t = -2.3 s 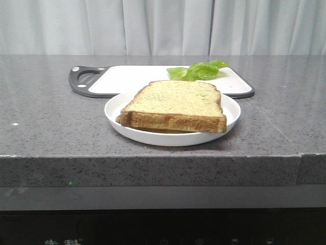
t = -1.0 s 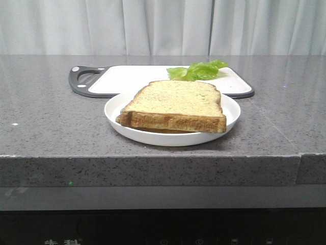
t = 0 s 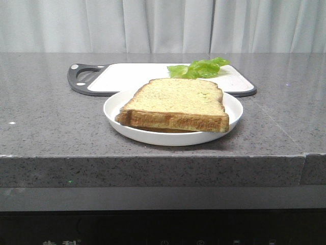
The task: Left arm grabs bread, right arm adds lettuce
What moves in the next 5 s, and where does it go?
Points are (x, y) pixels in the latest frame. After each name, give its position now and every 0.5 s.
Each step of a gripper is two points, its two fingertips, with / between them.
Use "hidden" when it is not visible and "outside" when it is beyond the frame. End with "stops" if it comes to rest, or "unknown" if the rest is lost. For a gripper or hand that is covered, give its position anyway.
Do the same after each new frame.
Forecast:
top bread slice: (175, 105) (175, 105) (175, 105) (175, 105) (175, 105) (175, 105) (175, 104) (158, 67) (55, 41) hidden hidden
robot's left gripper: outside outside outside (84, 18)/outside (160, 63)/(191, 49) (168, 88)/(199, 77) (183, 82)/(187, 80) (170, 9)/(173, 7) outside outside outside

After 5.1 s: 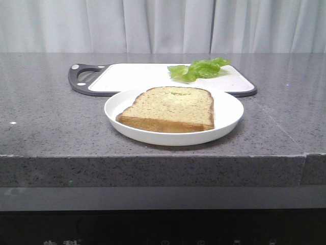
green lettuce leaf: (198, 70) (198, 70) (198, 70) (198, 70) (196, 70) (196, 47) (197, 21) (182, 45) (170, 80) (169, 97) (171, 97)
robot's right gripper: outside (272, 10)/(301, 6) (216, 45)/(237, 40) (201, 70)/(218, 66) (207, 72)/(213, 71) (211, 47)/(214, 46) (215, 16)/(218, 15) (197, 55)/(201, 54) (193, 84)/(197, 82) (194, 99)/(199, 96) (190, 73)/(211, 63)

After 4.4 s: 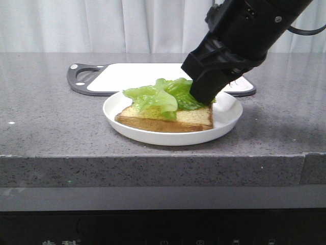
top bread slice: hidden hidden hidden hidden hidden hidden hidden (155, 20) (173, 57) (177, 77) (176, 82)
robot's left gripper: outside outside outside outside outside outside outside outside (174, 9)/(176, 5) (171, 58)/(177, 49) (136, 55)/(155, 23)
robot's right gripper: (193, 97)/(197, 96) (188, 85)/(209, 75) (205, 37)/(219, 32) (249, 20)/(249, 20) outside outside stops

